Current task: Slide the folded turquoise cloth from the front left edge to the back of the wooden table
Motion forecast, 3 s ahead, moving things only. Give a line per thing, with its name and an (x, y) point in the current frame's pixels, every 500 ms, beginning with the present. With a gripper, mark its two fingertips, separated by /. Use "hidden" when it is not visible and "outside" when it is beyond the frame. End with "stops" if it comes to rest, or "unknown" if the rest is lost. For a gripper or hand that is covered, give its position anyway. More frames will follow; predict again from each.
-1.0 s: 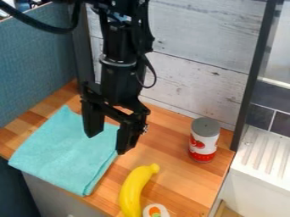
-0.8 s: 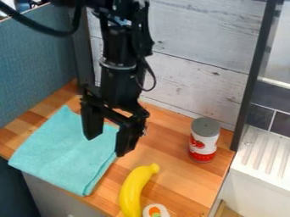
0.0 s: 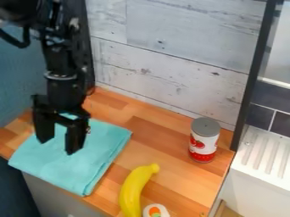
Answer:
folded turquoise cloth: (71, 149) (71, 149) (74, 145) (89, 121) (95, 115) (94, 119) (92, 121)
black robot gripper: (46, 140)/(72, 153) (43, 163)/(68, 174) (47, 164)/(71, 174) (66, 137)/(88, 146) (70, 122)/(90, 131) (59, 105)/(82, 116) (52, 96)/(77, 106)

